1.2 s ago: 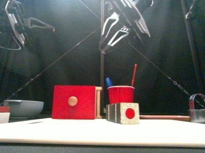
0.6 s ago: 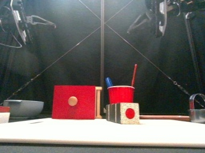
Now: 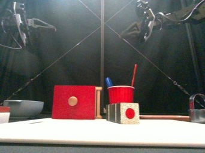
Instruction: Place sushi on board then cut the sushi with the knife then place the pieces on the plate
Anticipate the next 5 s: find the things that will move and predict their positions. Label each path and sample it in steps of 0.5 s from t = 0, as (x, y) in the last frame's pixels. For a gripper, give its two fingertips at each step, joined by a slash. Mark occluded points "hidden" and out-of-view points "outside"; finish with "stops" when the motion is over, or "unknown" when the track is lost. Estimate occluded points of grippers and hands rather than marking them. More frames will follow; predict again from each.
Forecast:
red plastic knife: (132, 90) (132, 90) (132, 90) (132, 90) (132, 90) (132, 90) (132, 90) (131, 90) (126, 87) (132, 74) (130, 56)
blue plastic utensil: (114, 96) (114, 96) (114, 96) (114, 96) (114, 96) (114, 96) (114, 96) (115, 95) (112, 90) (112, 92) (113, 92)
robot's left gripper: (50, 31)/(50, 31) (50, 35)/(50, 35) (50, 36)/(50, 36) (50, 35)/(50, 35) (50, 33)/(50, 33) (50, 34)/(50, 34) (50, 36)/(50, 36) (49, 39)/(49, 39) (49, 40)/(49, 40) stops
robot's right gripper: (123, 37)/(122, 37) (124, 49)/(124, 50) (124, 43)/(124, 45) (139, 37)/(140, 38) (146, 13)/(146, 15) (145, 46)/(145, 47) (138, 66)/(134, 65) (137, 73)/(129, 68) (133, 70)/(130, 69) (145, 55)/(144, 55) (152, 39)/(151, 41)

